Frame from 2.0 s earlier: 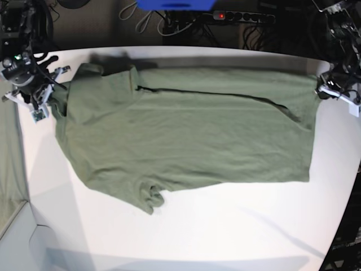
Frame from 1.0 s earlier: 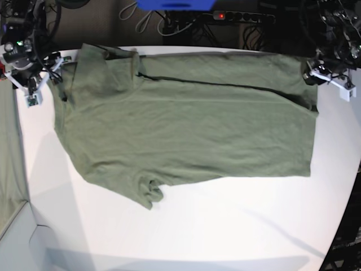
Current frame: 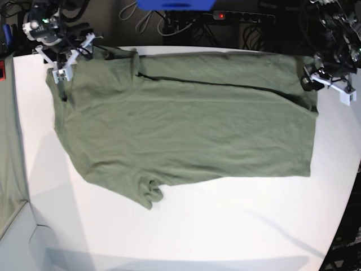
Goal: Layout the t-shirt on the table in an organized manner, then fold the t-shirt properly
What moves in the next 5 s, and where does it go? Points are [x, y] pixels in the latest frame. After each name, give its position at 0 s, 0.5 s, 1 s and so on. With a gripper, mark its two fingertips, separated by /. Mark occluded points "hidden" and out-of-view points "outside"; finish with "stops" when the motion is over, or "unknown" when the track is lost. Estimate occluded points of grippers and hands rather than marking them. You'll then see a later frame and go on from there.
robot's left gripper: [319, 83]/[305, 89] [319, 83]/[305, 89] [319, 82]/[305, 88] [319, 82]/[304, 88] [318, 82]/[304, 88] [319, 82]/[304, 88] [331, 78]/[315, 89] [342, 129]/[323, 144] [331, 166]/[307, 176] [319, 170]/[296, 180] [312, 169]/[290, 179]
robot's right gripper: [90, 58]/[71, 62] [92, 56]/[86, 57] [88, 63]/[87, 63] [84, 110]/[83, 111] [89, 128]/[79, 130] [68, 111]/[50, 112] [64, 109]/[46, 110] [76, 160]/[57, 163] [93, 187]/[75, 189] [101, 181]/[79, 183] [94, 182]/[87, 182]

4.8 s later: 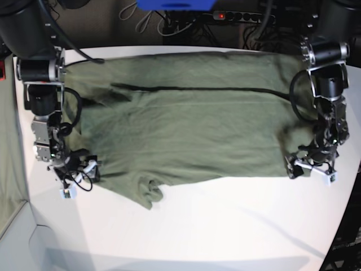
green t-shirt: [182, 120] [180, 121] [179, 121] [179, 121] [179, 117] [180, 110] [181, 104] [180, 100] [178, 96] [177, 91] [176, 88]
robot's left gripper: [313, 170]/[290, 179] [313, 171]/[290, 181] [306, 170]/[289, 178] [297, 173]/[296, 173] [300, 166]/[300, 166] [302, 171]/[302, 171] [311, 150]/[310, 150] [316, 134]/[316, 134] [312, 118]/[312, 118] [316, 111]/[316, 112] [311, 103]/[310, 104]
robot's right gripper: [98, 182]/[81, 182] [93, 181]/[88, 182] [93, 180]/[88, 180] [91, 179]/[88, 179] [81, 178]/[80, 179] [70, 176]/[68, 176] [66, 149]/[64, 149] [70, 129]/[68, 129] [72, 116]/[70, 116] [73, 103]/[72, 103] [73, 98]/[71, 99]

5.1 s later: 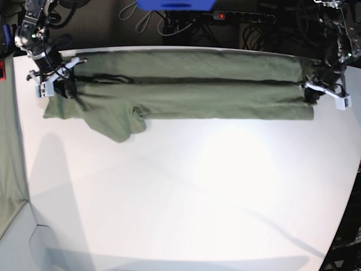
robot's left gripper: [309, 102]/[308, 103] [312, 104]/[302, 108] [313, 103]/[301, 108] [313, 103]/[301, 108] [312, 103]/[300, 108] [311, 103]/[300, 108] [312, 103]/[300, 108] [312, 101]/[299, 107] [315, 100]/[292, 108] [316, 96]/[290, 102] [309, 99]/[280, 101]
robot's right gripper: [75, 97]/[70, 98] [60, 104]/[39, 107] [98, 137]/[76, 145] [118, 134]/[98, 140] [108, 138]/[107, 138] [100, 130]/[99, 130] [87, 95]/[86, 96] [94, 94]/[94, 94] [95, 94]/[94, 94] [95, 96]/[94, 96] [95, 98]/[94, 98]

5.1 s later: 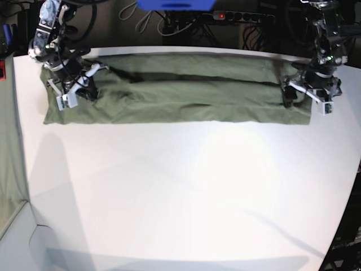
green t-shirt: [177, 89] [176, 90] [174, 90] [165, 91] [155, 92] [150, 92] [147, 92] [145, 92] [144, 93] [144, 94] [144, 98]
robot's left gripper: [309, 99]/[280, 101] [290, 102]/[288, 102] [300, 111]/[297, 111] [243, 111]/[240, 110] [196, 104]/[193, 102] [179, 123]/[176, 122] [168, 113]/[165, 113] [159, 112]/[145, 107] [175, 122]/[159, 117] [237, 103]/[225, 102] [235, 111]/[224, 110]
robot's right gripper: [95, 98]/[94, 98] [95, 101]/[94, 101] [99, 101]/[98, 101] [103, 101]/[103, 101] [106, 101]/[105, 101] [106, 101]/[105, 101] [106, 101]/[105, 101] [106, 101]/[105, 101] [106, 101]/[105, 101] [106, 103]/[104, 103] [107, 109]/[84, 117]

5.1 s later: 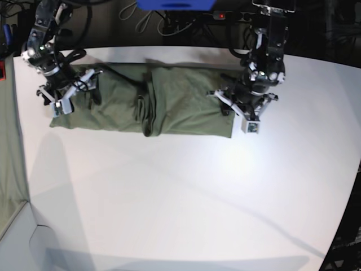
green t-shirt: [143, 99] [143, 99] [150, 101] [160, 103] [164, 104] [168, 105] [184, 104] [200, 103] [202, 102] [212, 105] [221, 103]
robot's left gripper: [237, 111]/[226, 110] [237, 111]/[226, 110] [237, 111]/[226, 110] [253, 112]/[242, 112] [253, 112]/[242, 112] [254, 110]/[243, 110] [254, 110]/[243, 110] [259, 112]/[247, 112] [291, 95]/[281, 97] [287, 100]/[277, 101] [275, 102]/[272, 102]
robot's right gripper: [100, 106]/[76, 112] [80, 107]/[59, 106] [87, 109]/[67, 109] [100, 110]/[83, 112] [110, 110]/[108, 111] [105, 119]/[103, 119] [133, 122]/[130, 123] [174, 116]/[172, 117] [173, 114]/[171, 116] [184, 128]/[182, 130] [230, 119]/[228, 121]

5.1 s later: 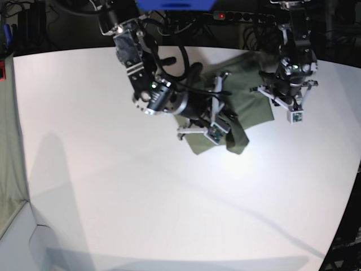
green t-shirt: [223, 103] [231, 101] [232, 100] [232, 100] [233, 100] [233, 100] stops
robot's left gripper: [275, 102]/[272, 102] [275, 101]/[272, 101] [275, 100]/[272, 100] [275, 99]/[273, 99] [276, 92]/[273, 92] [287, 93]/[284, 93] [312, 87]/[310, 87] [325, 86]/[323, 87] [337, 83]/[334, 84] [326, 85]/[324, 87] [314, 90]/[301, 104]
robot's right gripper: [237, 118]/[235, 120] [258, 103]/[257, 105] [266, 112]/[265, 114] [273, 103]/[266, 117] [288, 102]/[280, 123] [268, 124]/[256, 142] [232, 139]/[228, 143] [238, 92]/[236, 95] [252, 67]/[251, 70] [226, 104]/[217, 117] [201, 101]/[190, 115]

